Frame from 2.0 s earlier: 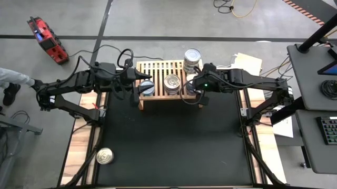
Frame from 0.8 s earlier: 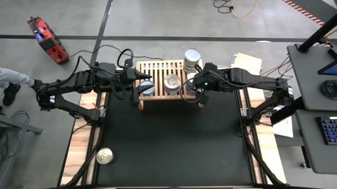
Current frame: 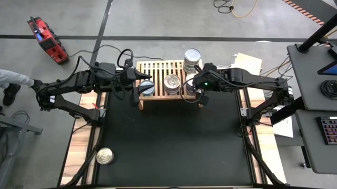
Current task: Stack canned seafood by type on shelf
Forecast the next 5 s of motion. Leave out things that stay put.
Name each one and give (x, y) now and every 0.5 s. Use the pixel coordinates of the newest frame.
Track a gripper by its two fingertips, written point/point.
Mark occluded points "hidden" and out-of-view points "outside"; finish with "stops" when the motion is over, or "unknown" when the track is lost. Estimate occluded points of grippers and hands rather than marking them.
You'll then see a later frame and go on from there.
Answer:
left gripper: (152, 77)/(154, 85) (152, 76)/(154, 85) (152, 78)/(154, 86) (149, 90)/(151, 99) (143, 115)/(140, 124) (138, 133)/(132, 143) (140, 131)/(134, 141) (139, 130)/(133, 140) (139, 130)/(133, 140) (136, 132)/(130, 142) (126, 140)/(119, 151)
right gripper: (194, 71)/(191, 88) (196, 68)/(190, 87) (199, 64)/(191, 85) (205, 62)/(197, 87) (204, 75)/(199, 98) (202, 87)/(200, 107) (201, 88)/(196, 108) (201, 82)/(195, 103) (202, 80)/(196, 102) stops

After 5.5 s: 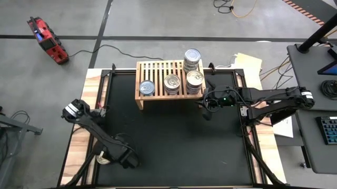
silver can with blue label: (105, 156) (105, 156) (105, 156) (105, 156) hidden hidden (137, 160) (137, 159) (136, 159) (137, 159) (140, 157)
left gripper: (117, 149)/(108, 160) (114, 149)/(106, 159) (113, 149)/(106, 158) (115, 148)/(107, 157) (123, 147)/(113, 159) (131, 147)/(120, 160) (139, 152)/(129, 160) (140, 155)/(133, 160) (138, 155)/(133, 160) stops
right gripper: (206, 79)/(195, 102) (206, 79)/(195, 102) (206, 79)/(195, 102) (206, 81)/(195, 104) (206, 84)/(195, 108) (205, 87)/(196, 113) (205, 93)/(197, 120) (207, 99)/(200, 126) (208, 104)/(204, 130) (206, 106)/(204, 130) (204, 107)/(204, 131)

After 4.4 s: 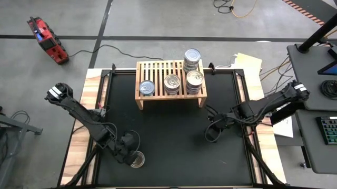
silver can with blue label: (136, 159) (140, 158) (143, 156) (147, 154) (151, 151) (155, 147) (157, 146) (157, 146) (158, 145) (160, 145) (162, 143)
left gripper: (137, 156)/(131, 163) (139, 156)/(133, 162) (141, 155)/(135, 162) (144, 152)/(139, 159) (148, 145)/(143, 151) (153, 138)/(147, 143) (153, 137)/(149, 143) (152, 140)/(149, 147) (153, 140)/(150, 147) (155, 141)/(153, 146) (158, 141)/(156, 146)
right gripper: (206, 106)/(204, 130) (204, 107)/(204, 131) (203, 108)/(203, 131) (198, 111)/(198, 133) (189, 117)/(187, 136) (180, 123)/(175, 140) (170, 126)/(166, 144) (162, 125)/(161, 146) stops

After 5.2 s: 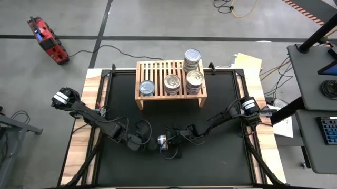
silver can with blue label: (163, 142) (162, 141) (161, 141) (161, 140) (161, 140) (160, 139) (158, 135) (155, 127) (155, 105) (160, 90) (167, 82)
left gripper: (160, 141)/(157, 146) (161, 139)/(159, 146) (162, 137)/(160, 145) (162, 136)/(160, 145) (163, 135)/(160, 145) (162, 134)/(158, 145) (160, 130)/(156, 140) (155, 122)/(153, 131) (153, 101)/(152, 111) (157, 88)/(156, 96) (166, 81)/(164, 85)
right gripper: (164, 127)/(163, 147) (164, 127)/(163, 147) (164, 127)/(163, 147) (164, 127)/(163, 147) (165, 127)/(164, 147) (167, 125)/(166, 146) (171, 120)/(169, 142) (177, 112)/(175, 133) (190, 100)/(183, 116) (201, 92)/(189, 108) (207, 87)/(194, 106)

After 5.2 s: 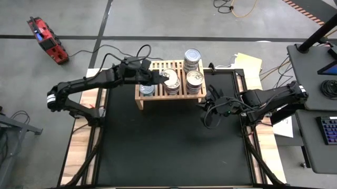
left gripper: (169, 78)/(167, 81) (170, 77)/(167, 80) (171, 77)/(168, 79) (172, 77)/(170, 80) (173, 77)/(170, 80) (174, 77)/(171, 80) (175, 78)/(171, 82) (175, 80)/(172, 83) (174, 81)/(172, 84) (175, 82)/(172, 85) (174, 79)/(171, 83)

